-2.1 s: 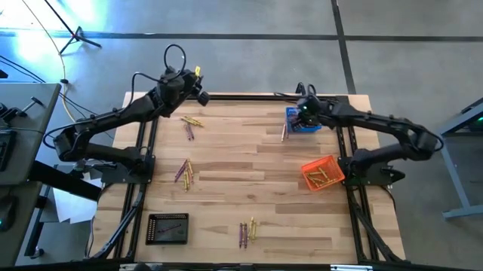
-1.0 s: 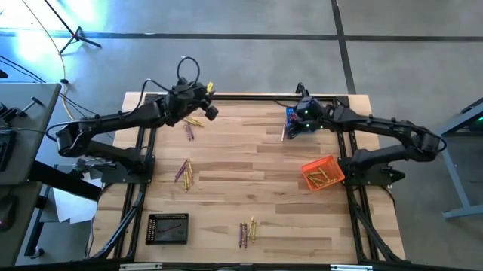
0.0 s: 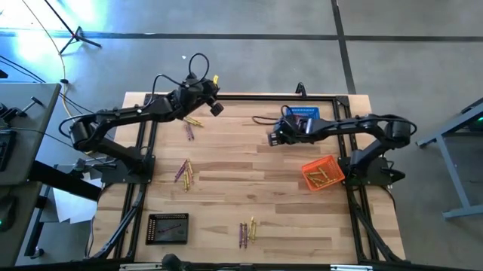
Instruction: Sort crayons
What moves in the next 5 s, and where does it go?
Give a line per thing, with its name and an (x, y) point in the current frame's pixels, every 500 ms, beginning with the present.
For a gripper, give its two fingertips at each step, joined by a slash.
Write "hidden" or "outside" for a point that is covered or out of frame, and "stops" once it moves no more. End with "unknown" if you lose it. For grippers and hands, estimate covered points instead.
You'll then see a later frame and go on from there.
robot's right gripper: (278, 137)/(281, 136) (280, 136)/(283, 135) (283, 134)/(286, 134) (282, 138)/(285, 138) (281, 140)/(283, 140) (280, 140)/(280, 140) (283, 140)/(283, 140) (302, 166)/(302, 165) (315, 175)/(316, 174) (315, 175)/(317, 174) (298, 152)/(300, 150)

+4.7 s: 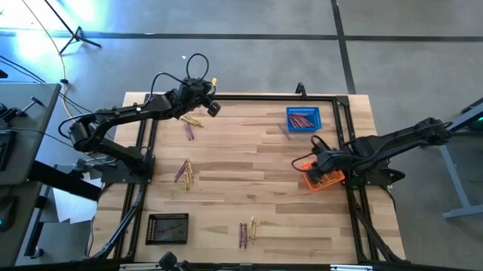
purple crayon: (284, 131) (284, 131) (284, 131) (284, 131) (284, 131) hidden hidden hidden (297, 116) (297, 116) hidden
robot's left gripper: (211, 90)/(214, 93) (214, 93)/(217, 96) (214, 93)/(217, 97) (213, 92)/(216, 96) (213, 92)/(216, 96) (213, 92)/(216, 96) (213, 92)/(216, 96) (213, 92)/(216, 96) (212, 94)/(215, 98) (212, 95)/(215, 98) (197, 110)/(199, 114)
robot's right gripper: (307, 170)/(309, 168) (290, 151)/(293, 149) (281, 152)/(283, 150) (289, 135)/(291, 135) (285, 137)/(288, 136) (282, 139)/(284, 138) (280, 145)/(280, 145) (279, 128)/(279, 128) (304, 112)/(304, 112) (305, 111)/(308, 109) (290, 119)/(293, 117)

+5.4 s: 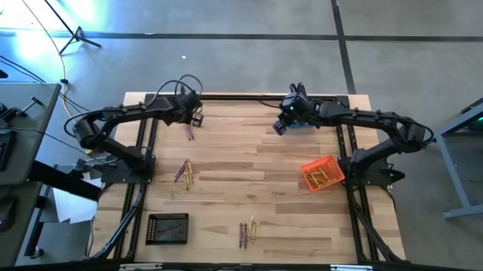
purple crayon: (187, 132) (187, 132) hidden hidden hidden (242, 114) (246, 120) (246, 120) (246, 120) (246, 120) hidden
purple crayon: (191, 131) (191, 131) hidden hidden (205, 127) hidden hidden hidden hidden hidden hidden
robot's left gripper: (183, 116)/(187, 117) (185, 129)/(190, 130) (186, 132)/(189, 133) (191, 131)/(191, 131) (228, 109)/(228, 109) (245, 112)/(245, 112) (248, 117)/(248, 117) (248, 117)/(248, 117) (248, 117)/(248, 117) (246, 114)/(246, 115) (241, 115)/(242, 116)
robot's right gripper: (278, 116)/(281, 113) (278, 114)/(281, 112) (278, 114)/(281, 111) (279, 116)/(282, 113) (266, 120)/(268, 118) (252, 130)/(252, 126) (246, 128)/(249, 122) (239, 128)/(241, 122) (236, 125)/(237, 123) (246, 114)/(246, 114) (293, 109)/(294, 109)

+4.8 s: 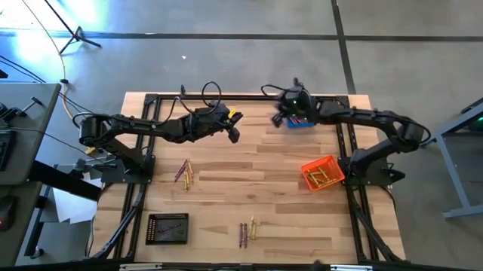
robot's left gripper: (242, 114)/(243, 115) (241, 115)/(242, 116) (233, 120)/(234, 122) (200, 117)/(201, 118) (200, 114)/(201, 115) (203, 114)/(203, 115) (199, 114)/(200, 115) (200, 116)/(200, 117) (200, 118)/(200, 119) (199, 113)/(200, 114) (198, 111)/(198, 112)
robot's right gripper: (274, 105)/(275, 105) (300, 115)/(301, 115) (293, 116)/(297, 113) (275, 115)/(278, 111) (271, 113)/(273, 109) stops

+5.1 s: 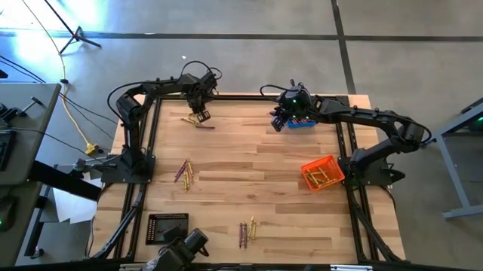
yellow crayon: (195, 120) (195, 120) (196, 119) (197, 117) (197, 114) (197, 114) hidden hidden (235, 105) (242, 110) (250, 118)
yellow crayon: (189, 121) (189, 121) (189, 121) (189, 121) (189, 121) (189, 122) (186, 127) (183, 132) stops
robot's left gripper: (197, 111)/(198, 112) (199, 113)/(200, 114) (198, 117)/(199, 120) (198, 110)/(200, 114) (198, 112)/(200, 115) (198, 116)/(200, 118) (204, 111)/(204, 111) (235, 118)/(235, 118) (235, 113)/(235, 113) (245, 107)/(245, 107) (251, 116)/(251, 116)
robot's right gripper: (271, 113)/(274, 109) (271, 113)/(274, 109) (271, 113)/(274, 109) (271, 113)/(274, 109) (271, 113)/(274, 109) (271, 113)/(274, 110) (271, 114)/(274, 111) (274, 117)/(277, 113) (274, 108)/(276, 105) (266, 114)/(267, 112) (258, 126)/(259, 120)

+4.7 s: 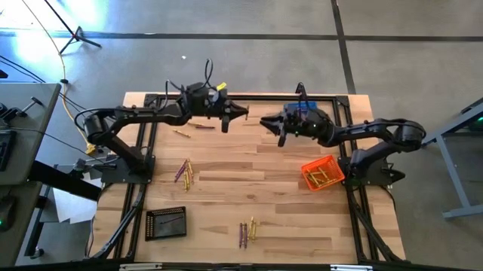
yellow crayon: (247, 113) (251, 120) (254, 120) (254, 120) (257, 118) (273, 130) (298, 155) (318, 174) stops
robot's left gripper: (248, 111)/(248, 111) (253, 120)/(253, 120) (255, 120)/(255, 120) (256, 120)/(256, 120) (255, 121)/(255, 121) (253, 124)/(254, 128) (250, 124)/(251, 127) (249, 122)/(250, 125) (244, 128)/(245, 131) (208, 146)/(209, 148) (193, 140)/(194, 144)
robot's right gripper: (260, 121)/(261, 119) (257, 126)/(259, 120) (256, 127)/(259, 121) (250, 127)/(252, 120) (250, 124)/(250, 123) (279, 120)/(280, 120) (316, 169)/(317, 168) (321, 176)/(324, 174) (306, 155)/(309, 153) (288, 147)/(291, 144) (281, 153)/(284, 149)

